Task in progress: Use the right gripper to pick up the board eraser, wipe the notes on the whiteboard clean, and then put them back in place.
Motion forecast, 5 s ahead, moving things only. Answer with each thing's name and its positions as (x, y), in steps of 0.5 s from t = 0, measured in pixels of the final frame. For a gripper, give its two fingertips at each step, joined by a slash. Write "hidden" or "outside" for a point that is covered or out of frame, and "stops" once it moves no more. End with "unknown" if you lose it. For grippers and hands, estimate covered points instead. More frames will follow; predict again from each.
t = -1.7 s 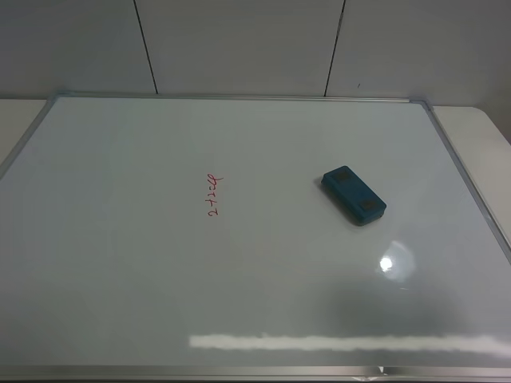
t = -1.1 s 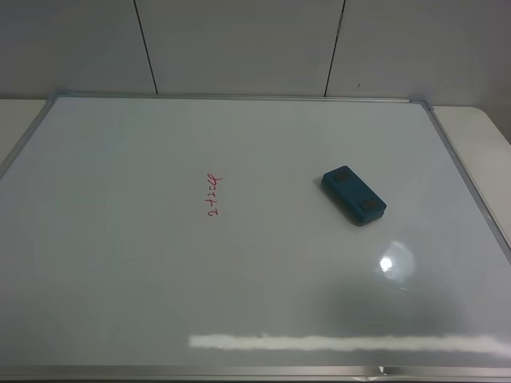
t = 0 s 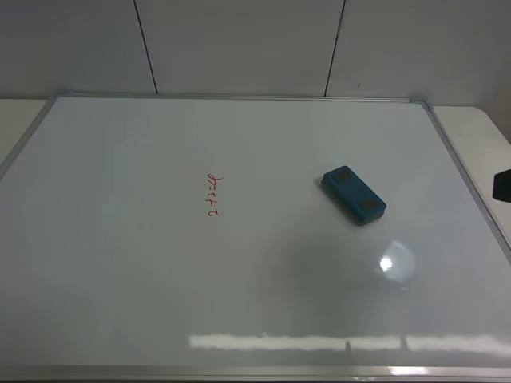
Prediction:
blue board eraser: (354, 195) (354, 195) (354, 195) (354, 195) (354, 195) (354, 195) (351, 197) (346, 201) (342, 203) (342, 198) (328, 178)
black robot gripper: (493, 196)/(509, 191) (440, 179)/(477, 172) (386, 162)/(442, 152) (345, 166)/(405, 153) (328, 187)/(381, 168) (321, 205)/(371, 182) (320, 212)/(366, 191) (323, 212)/(361, 194) (326, 212)/(357, 197) (326, 207)/(357, 192) (311, 186)/(344, 173)

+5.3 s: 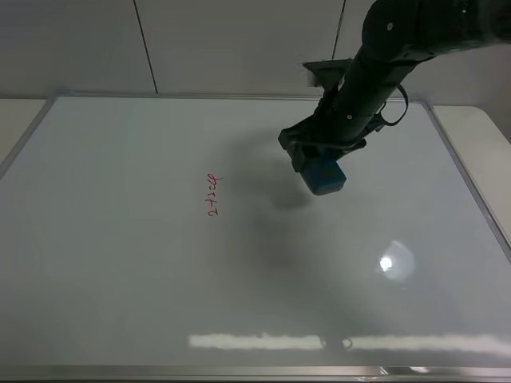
blue board eraser: (315, 164) (224, 157) (195, 177) (182, 202) (189, 205) (197, 208) (219, 194) (237, 182) (228, 185) (192, 203) (196, 198)
black robot gripper: (298, 171)/(332, 158) (207, 167)/(240, 151) (180, 191)/(210, 171) (169, 220)/(197, 198) (176, 223)/(204, 200) (183, 225)/(211, 203) (206, 209)/(233, 188) (225, 195)/(250, 175) (216, 198)/(242, 178) (179, 216)/(207, 196) (182, 211)/(210, 192)

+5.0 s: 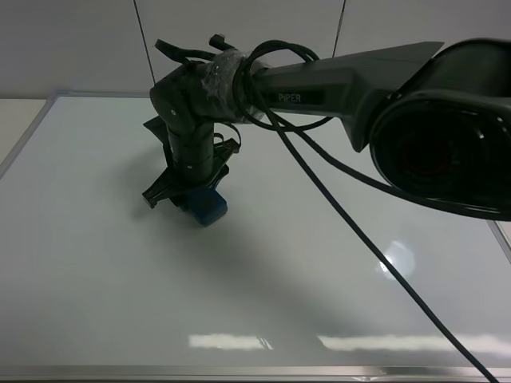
blue board eraser: (196, 198) (235, 173) (228, 177) (195, 199) (186, 206) (205, 191) (222, 177) (232, 170) (245, 164) (263, 159) (382, 199)
black robot gripper: (183, 211)/(211, 191) (219, 183)/(250, 169) (213, 187)/(244, 173) (180, 211)/(210, 194) (170, 219)/(201, 202) (188, 202)/(220, 188) (206, 186)/(238, 174) (216, 181)/(249, 168) (229, 175)/(262, 160) (246, 171)/(279, 155) (359, 208)/(399, 199)

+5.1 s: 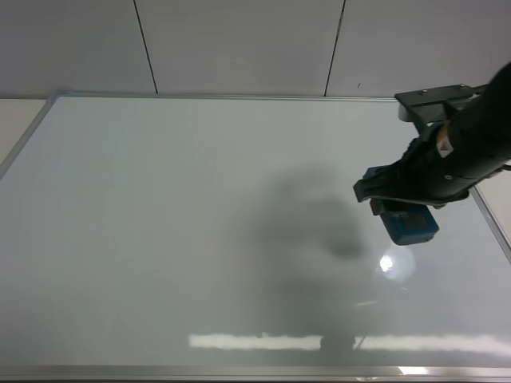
blue board eraser: (401, 206) (486, 227) (487, 232) (462, 235) (452, 239) (443, 244) stops
black robot gripper: (377, 214)/(418, 206) (460, 236)/(502, 230) (461, 241)/(500, 235) (438, 244)/(481, 237) (430, 248)/(471, 242) (421, 253)/(461, 246) (409, 256)/(471, 246) (410, 234)/(486, 225) (415, 206)/(495, 199) outside outside

